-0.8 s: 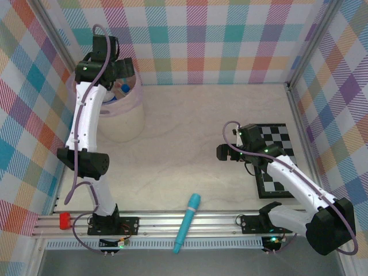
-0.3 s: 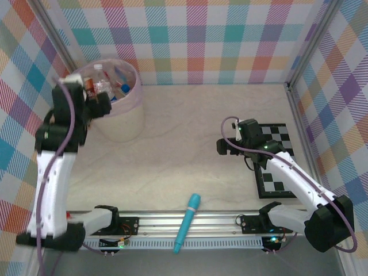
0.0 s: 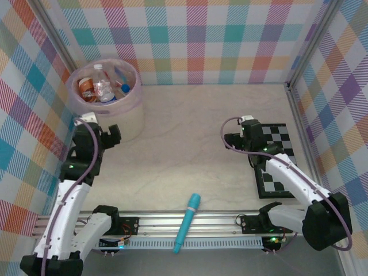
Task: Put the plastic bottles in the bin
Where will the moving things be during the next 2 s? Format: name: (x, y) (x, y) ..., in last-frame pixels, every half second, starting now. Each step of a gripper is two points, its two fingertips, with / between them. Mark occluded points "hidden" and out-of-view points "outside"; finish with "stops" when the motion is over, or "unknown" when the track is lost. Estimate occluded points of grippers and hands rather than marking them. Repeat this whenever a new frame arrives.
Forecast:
robot's left gripper: (87, 134)/(111, 127) (102, 147)/(123, 142) (110, 143)/(130, 139) (113, 139)/(133, 136) (113, 138)/(133, 135)
robot's right gripper: (229, 137)/(251, 134) (240, 141)/(260, 140) (241, 133)/(262, 132) stops

